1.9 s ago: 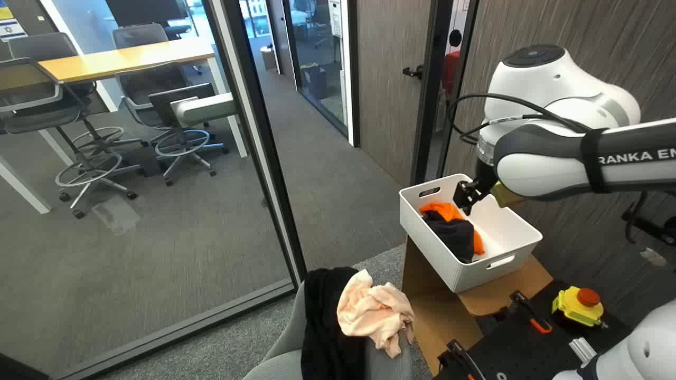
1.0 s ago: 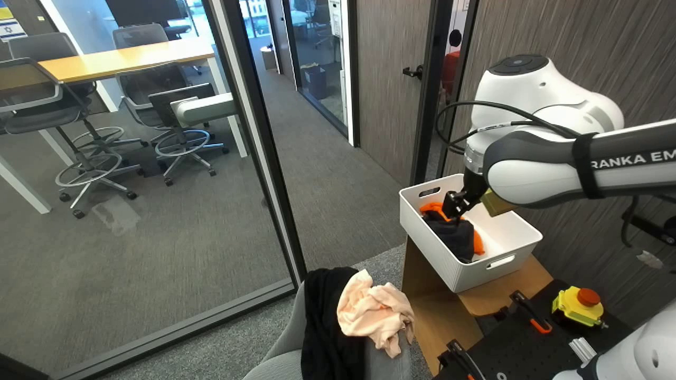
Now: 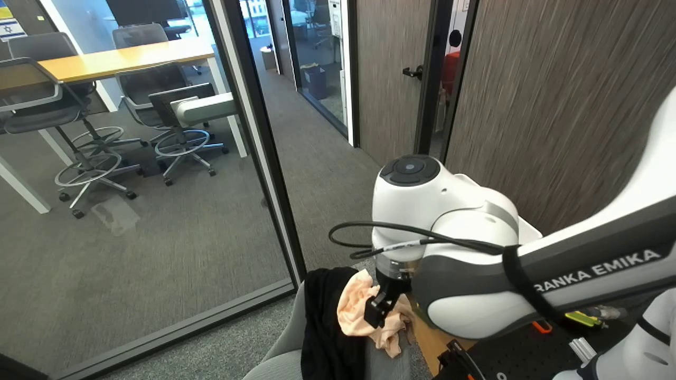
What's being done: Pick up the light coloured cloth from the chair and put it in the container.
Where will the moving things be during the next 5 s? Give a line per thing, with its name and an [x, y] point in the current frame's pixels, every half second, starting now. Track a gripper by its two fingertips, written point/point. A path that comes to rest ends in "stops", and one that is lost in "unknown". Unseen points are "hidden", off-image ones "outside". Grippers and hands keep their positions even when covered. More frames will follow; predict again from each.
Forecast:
gripper: [404, 291]/[380, 322] [385, 310]/[367, 346] [379, 311]/[367, 350] [371, 306]/[363, 344] [373, 314]/[367, 351] [372, 314]/[366, 350] [373, 311]/[366, 347] [374, 316]/[370, 335] [372, 322]/[372, 325] [372, 311]/[371, 315] [384, 270]/[383, 273]

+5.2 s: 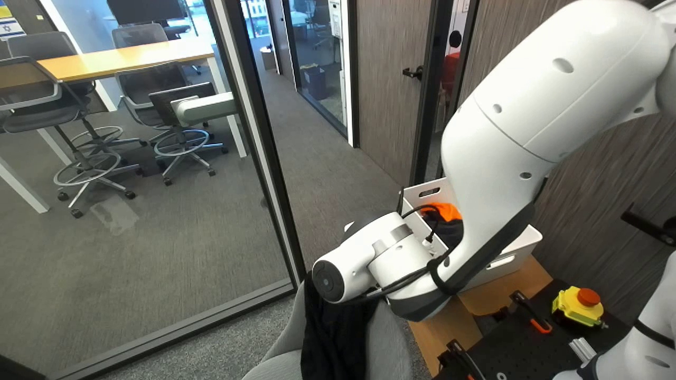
light peach cloth: hidden [451, 213] [493, 186] [515, 200] [497, 218] [474, 228] [473, 233] stops
gripper: [400, 245]/[399, 247] [448, 194]/[447, 195] [494, 153]/[491, 154] [523, 157]/[520, 158] [510, 181]/[508, 181] [482, 205]/[480, 205] [486, 225]/[484, 225] [488, 233]/[486, 232] [490, 239]/[476, 236] [502, 248]/[470, 241] [486, 231]/[451, 229]

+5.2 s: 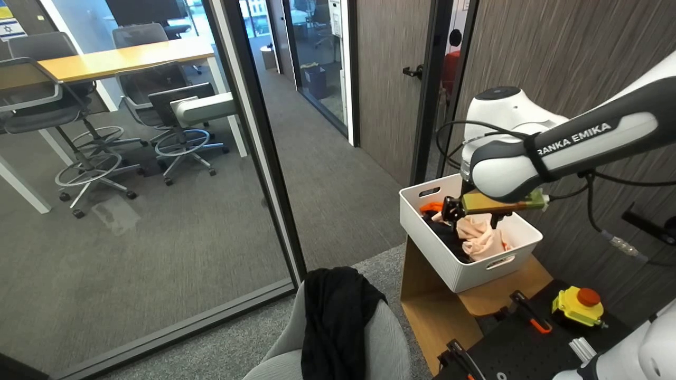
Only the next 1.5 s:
gripper: [491, 225]/[455, 229] [525, 211]/[487, 225] [583, 206]/[538, 222] [610, 207]/[568, 224]

